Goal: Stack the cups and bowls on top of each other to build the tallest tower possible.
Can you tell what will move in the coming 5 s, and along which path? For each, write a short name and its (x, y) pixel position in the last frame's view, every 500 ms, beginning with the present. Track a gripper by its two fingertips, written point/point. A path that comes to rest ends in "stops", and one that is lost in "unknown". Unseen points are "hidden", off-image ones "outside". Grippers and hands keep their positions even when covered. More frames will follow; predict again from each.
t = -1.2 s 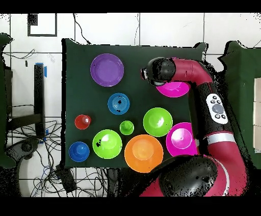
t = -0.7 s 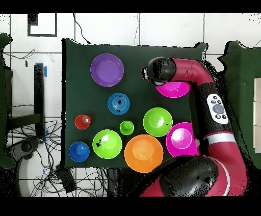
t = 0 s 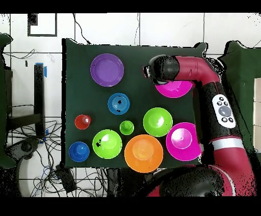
pink bowl: (174, 78) (174, 78) (174, 78) (174, 78) (173, 77) (167, 73) (165, 72) (164, 71) (161, 70) (157, 73) (152, 81)
gripper: (150, 71)/(158, 69) (152, 70)/(160, 68) (151, 69)/(159, 67) (150, 72)/(157, 70) (149, 76)/(156, 74) (145, 79)/(150, 77) (146, 75)/(148, 75) (146, 72)/(146, 72) (144, 76)/(144, 76) (143, 81)/(143, 81) (139, 91)/(139, 91)

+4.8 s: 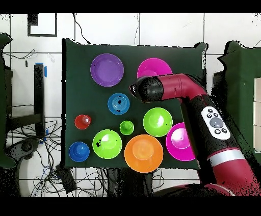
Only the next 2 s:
pink bowl: (155, 77) (149, 88) (140, 99) (132, 125) (123, 159)
pink bowl: (185, 141) (185, 141) (186, 143) (192, 145) (194, 146)
orange bowl: (144, 154) (144, 154) (144, 157) (148, 162) (148, 174)
green bowl: (158, 122) (158, 122) (158, 127) (162, 133) (164, 134)
green bowl: (107, 144) (107, 144) (107, 144) (107, 145) (100, 151)
light blue cup: (119, 104) (119, 104) (116, 106) (112, 108) (111, 108)
small green cup: (126, 128) (126, 128) (126, 128) (127, 145) hidden
gripper: (141, 85)/(141, 85) (137, 99)/(137, 99) (131, 115)/(131, 115) (121, 134)/(121, 134) (117, 163)/(117, 163)

